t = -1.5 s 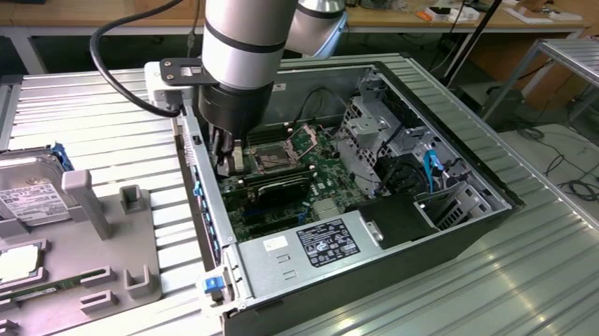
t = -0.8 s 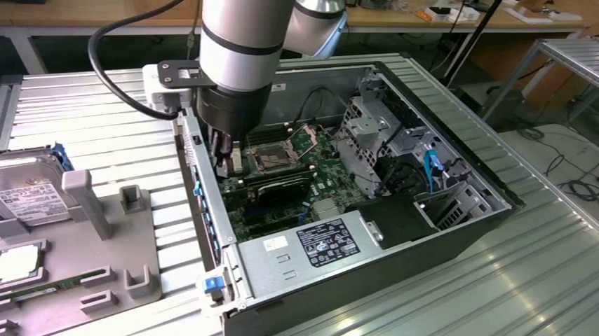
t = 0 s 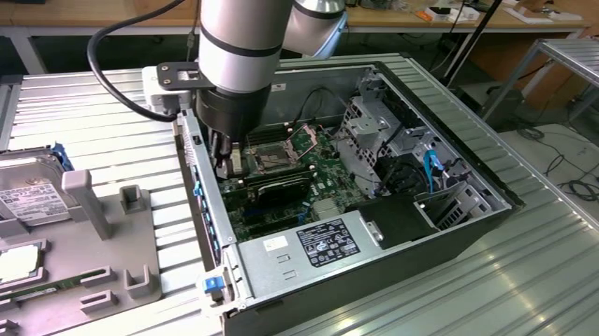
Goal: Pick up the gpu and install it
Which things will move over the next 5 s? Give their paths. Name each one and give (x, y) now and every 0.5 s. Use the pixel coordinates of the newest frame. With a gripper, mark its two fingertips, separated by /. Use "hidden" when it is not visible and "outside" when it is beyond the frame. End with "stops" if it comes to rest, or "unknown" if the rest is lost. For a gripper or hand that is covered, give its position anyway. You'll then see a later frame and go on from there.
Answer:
gripper: (220, 177)/(220, 177) (219, 177)/(219, 177) (221, 179)/(221, 180) (221, 179)/(221, 180) (219, 179)/(219, 179) (219, 181)/(219, 182) (216, 181)/(216, 181) (215, 184)/(215, 184) (217, 187)/(217, 187) (225, 185)/(225, 185) (232, 183)/(232, 183)

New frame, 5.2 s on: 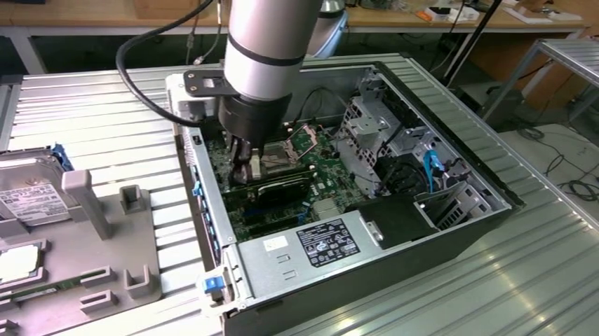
gripper: (236, 182)/(236, 182) (252, 178)/(252, 179) (258, 178)/(259, 178) (264, 178)/(264, 178) (269, 178)/(269, 179) (270, 182)/(270, 182) (273, 183)/(273, 184) (276, 185)/(276, 185) stops

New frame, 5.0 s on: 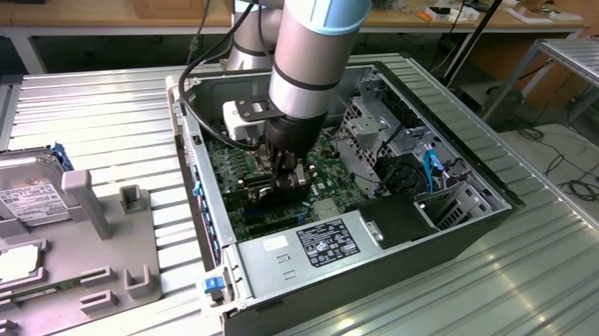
gripper: (276, 187)/(276, 187) (276, 188)/(276, 188) (276, 184)/(276, 185) (273, 181)/(273, 182) (264, 182)/(264, 182) (252, 182)/(252, 182) (238, 182)/(238, 182) (227, 181)/(227, 182) (219, 181)/(219, 181) stops

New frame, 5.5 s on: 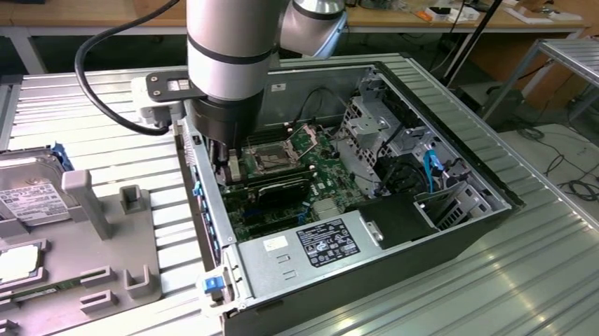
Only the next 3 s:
gripper: (218, 184)/(218, 184) (216, 183)/(216, 183) (215, 180)/(216, 181) (220, 174)/(220, 174) (238, 170)/(238, 170) (257, 166)/(257, 166) (268, 164)/(268, 164)

